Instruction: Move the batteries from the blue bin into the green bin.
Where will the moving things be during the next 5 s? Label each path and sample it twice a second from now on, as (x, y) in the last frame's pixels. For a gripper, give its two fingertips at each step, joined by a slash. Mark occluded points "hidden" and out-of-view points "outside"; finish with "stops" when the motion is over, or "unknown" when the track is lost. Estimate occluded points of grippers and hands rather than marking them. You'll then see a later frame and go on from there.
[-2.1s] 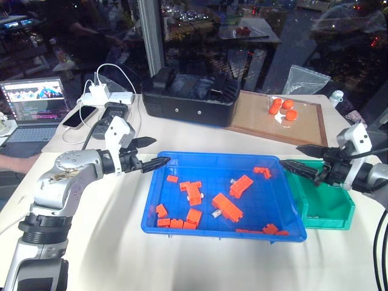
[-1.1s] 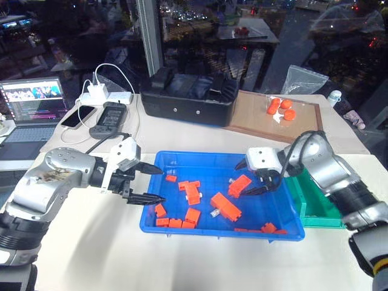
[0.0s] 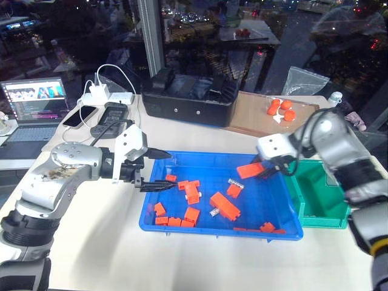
silver battery: (236, 184) (236, 184) (236, 184) (236, 184) (235, 183) (254, 168) (294, 163) (311, 193) (308, 197) hidden (308, 197)
long orange brick: (250, 170) (254, 194) (247, 210) (247, 210) (247, 210) (247, 210) (247, 210) (247, 210) (247, 210) (251, 212) (256, 215)
large orange brick: (226, 206) (226, 206) (226, 206) (226, 206) (226, 206) (226, 206) (226, 206) (226, 206) (226, 206) (230, 197) (239, 182)
left gripper: (172, 156)/(177, 184) (176, 158)/(180, 186) (179, 160)/(182, 188) (178, 160)/(182, 188) (177, 160)/(181, 188) (180, 153)/(185, 182) (189, 142)/(194, 170) (191, 143)/(196, 170) (187, 147)/(192, 175) (186, 149)/(190, 177) (185, 150)/(189, 178)
right gripper: (250, 164)/(256, 178) (244, 159)/(249, 179) (229, 152)/(229, 175) (231, 165)/(227, 180) (232, 178)/(230, 184) (251, 163)/(248, 169) (291, 158)/(286, 163) (290, 175)/(282, 186) (244, 178)/(236, 200) (233, 191)/(229, 211) (243, 175)/(238, 192)

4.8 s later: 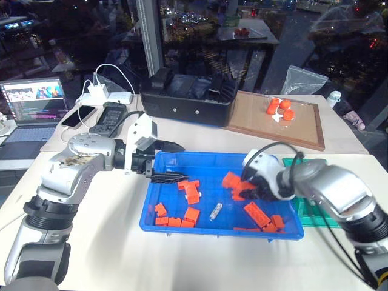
silver battery: (215, 211) (215, 211) (214, 210) (220, 202) (247, 179) (299, 185) hidden hidden hidden hidden hidden
silver battery: (194, 196) (194, 196) (194, 196) (194, 196) (194, 196) (194, 196) hidden hidden hidden (226, 189) (229, 189)
large orange brick: (238, 184) (242, 178) (242, 178) hidden (242, 178) stops
T-shaped orange brick piece: (190, 188) (190, 188) (190, 188) (190, 188) (190, 188) (190, 188) (189, 187) (187, 185) (186, 182) (175, 179) (175, 179)
square orange brick: (193, 199) (193, 199) (193, 199) (193, 199) (193, 199) (193, 199) hidden hidden hidden (219, 219) (221, 221)
left gripper: (185, 149)/(189, 177) (186, 150)/(190, 178) (185, 151)/(189, 179) (185, 150)/(189, 178) (188, 149)/(192, 177) (192, 151)/(196, 180) (182, 157)/(186, 184) (167, 158)/(172, 185) (153, 160)/(159, 186) (159, 156)/(165, 182) (160, 155)/(166, 181)
right gripper: (241, 179)/(239, 195) (246, 170)/(238, 188) (222, 191)/(213, 214) (221, 194)/(213, 209) (248, 175)/(240, 183) (305, 175)/(290, 188) (283, 169)/(270, 186) (232, 172)/(227, 190) (182, 176)/(184, 195) (213, 170)/(217, 187) (218, 172)/(219, 190)

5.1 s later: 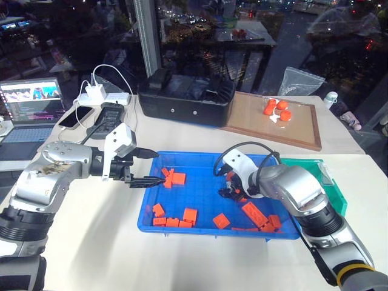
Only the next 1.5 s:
silver battery: (229, 189) (225, 193) (279, 156) (306, 186)
left gripper: (159, 155)/(166, 181) (161, 156)/(167, 181) (182, 150)/(187, 177) (192, 151)/(195, 179)
right gripper: (217, 173)/(218, 192) (216, 180)/(222, 195) (280, 133)/(273, 157) (307, 156)/(300, 181)

